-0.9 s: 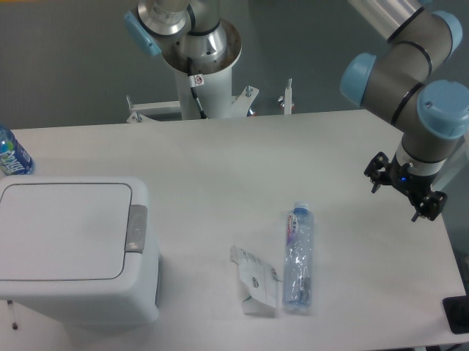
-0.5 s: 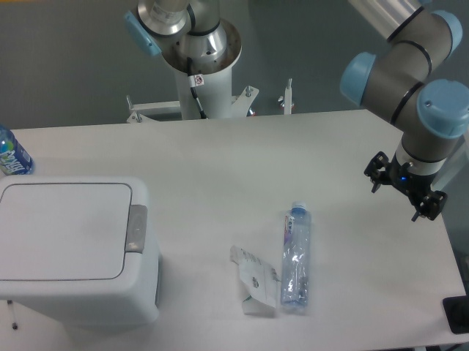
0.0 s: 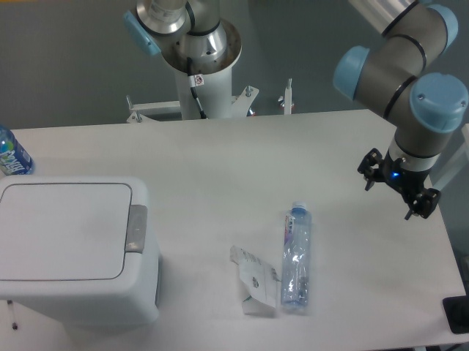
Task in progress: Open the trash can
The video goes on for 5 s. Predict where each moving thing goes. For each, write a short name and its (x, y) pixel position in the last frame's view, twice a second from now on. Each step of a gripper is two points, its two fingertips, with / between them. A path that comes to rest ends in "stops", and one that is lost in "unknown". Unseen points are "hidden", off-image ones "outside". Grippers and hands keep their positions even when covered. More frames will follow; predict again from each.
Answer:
white trash can lid: (64, 231) (64, 231) (64, 231) (64, 231) (64, 231) (64, 231) (64, 231) (64, 231) (64, 231) (64, 231) (44, 227)
gripper: (408, 214)/(371, 188) (384, 221)/(344, 198) (357, 234)/(313, 220) (316, 248)/(271, 237) (287, 249)/(243, 237) (260, 241)/(214, 227) (226, 240)/(177, 226) (203, 239)/(151, 224) (192, 239)/(140, 224) (193, 242)/(141, 228) (194, 243)/(143, 230)

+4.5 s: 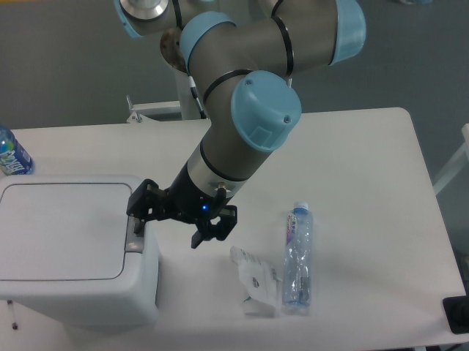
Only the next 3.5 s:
white trash can lid: (64, 231) (44, 227) (24, 223) (4, 219) stops
gripper: (193, 242)/(141, 228) (194, 243)/(143, 230) (195, 244)/(143, 230) (262, 230)/(210, 220) (342, 219)/(293, 205) (387, 231)/(343, 208) (412, 227)/(370, 203) (405, 225)/(364, 200)

